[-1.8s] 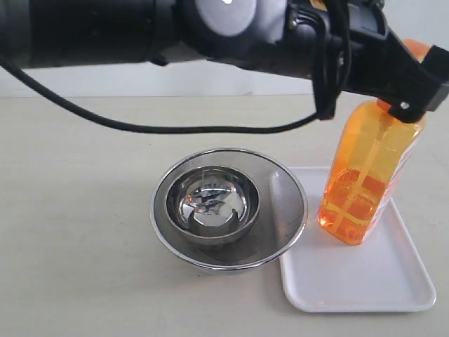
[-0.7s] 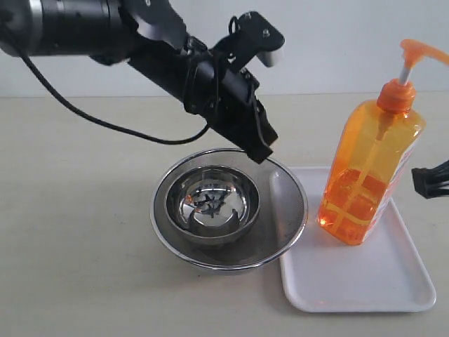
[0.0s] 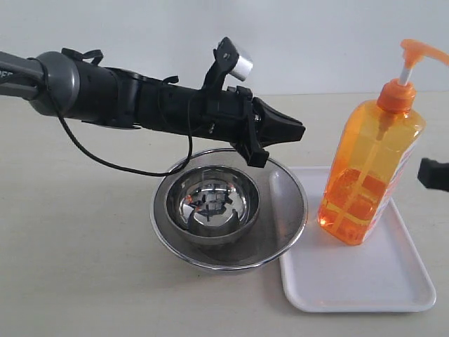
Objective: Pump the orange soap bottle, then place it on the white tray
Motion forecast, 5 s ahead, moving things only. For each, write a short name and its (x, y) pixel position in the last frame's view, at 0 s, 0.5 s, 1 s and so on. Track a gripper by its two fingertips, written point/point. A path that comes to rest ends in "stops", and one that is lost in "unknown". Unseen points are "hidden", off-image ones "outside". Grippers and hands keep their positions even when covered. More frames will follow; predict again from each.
robot's left gripper: (305, 129)/(306, 131) (308, 130)/(309, 132) (310, 124)/(311, 126) (328, 126)/(329, 128) (354, 144)/(355, 146) (314, 122)/(315, 124) (187, 25)/(189, 27) (176, 10)/(179, 12) stops
robot's right gripper: outside outside outside (417, 132)/(417, 132) (414, 129)/(414, 129) (441, 109)/(441, 109) outside outside outside outside outside

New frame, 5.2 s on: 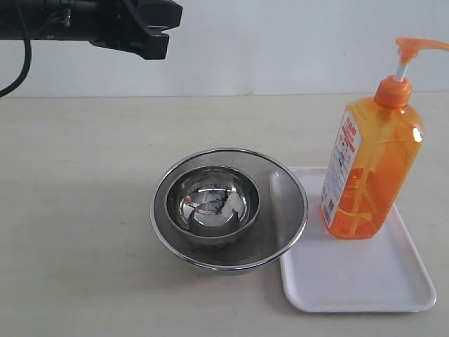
robot's left gripper: (176, 9)/(179, 11) (174, 9)/(177, 10) (174, 8)/(177, 10) (174, 8)/(177, 10) outside outside outside outside outside stops

